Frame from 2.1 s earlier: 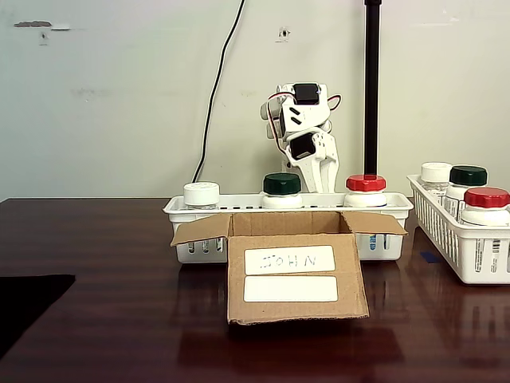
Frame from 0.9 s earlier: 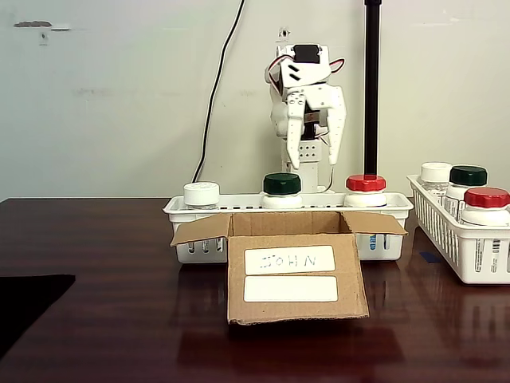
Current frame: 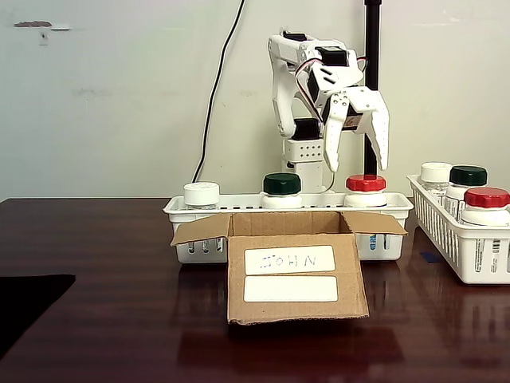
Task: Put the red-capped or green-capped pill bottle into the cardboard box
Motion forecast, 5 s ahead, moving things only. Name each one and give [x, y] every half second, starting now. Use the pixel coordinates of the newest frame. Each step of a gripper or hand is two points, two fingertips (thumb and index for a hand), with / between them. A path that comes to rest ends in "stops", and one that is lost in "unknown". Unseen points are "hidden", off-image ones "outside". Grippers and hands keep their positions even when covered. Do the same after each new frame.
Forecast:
red-capped pill bottle: [365, 215] [365, 215] [348, 215] [345, 215] [345, 214] [343, 213] [341, 212] [340, 212] [340, 214] [344, 214] [352, 214]
green-capped pill bottle: [465, 208] [465, 208] [465, 208] [465, 208] [452, 193] [385, 119] [318, 45] [227, 47] [191, 166] [251, 238] [255, 240]
white robot gripper: [334, 171]/[384, 169] [342, 192]/[390, 188] [320, 182]/[370, 177] [324, 174]/[374, 171] [319, 181]/[368, 178] [322, 183]/[366, 179] [326, 184]/[363, 180] [326, 178]/[368, 174] [320, 178]/[375, 176] [321, 194]/[373, 191] [335, 195]/[378, 191]
human hand: outside outside [318, 50]/[355, 43] [488, 170]/[505, 158] [474, 188]/[491, 179] outside outside outside [189, 144]/[210, 131] [253, 217]/[269, 196] outside

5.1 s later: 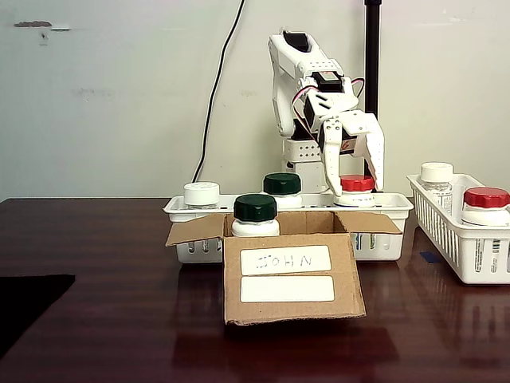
red-capped pill bottle: [354, 214] [358, 214] [366, 215] [366, 215] [368, 209] [371, 202] [363, 159] [328, 148] [309, 181] [307, 214] [305, 241]
white robot gripper: [338, 195]/[379, 191] [335, 181]/[375, 177] [331, 160]/[370, 155] [327, 172]/[391, 171] [341, 181]/[396, 179] [355, 187]/[397, 183] [349, 146]/[390, 142] [306, 133]/[353, 130] [285, 156]/[333, 153] [287, 175]/[330, 172] [289, 180]/[324, 177]

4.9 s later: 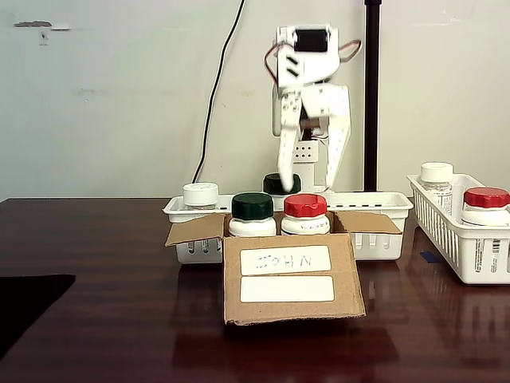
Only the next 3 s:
white robot gripper: [288, 190]/[328, 188] [295, 138]/[304, 137] [296, 163]/[310, 162] [297, 188]/[315, 187] [303, 205]/[319, 204] [312, 208]/[320, 207] [314, 208]/[320, 207]

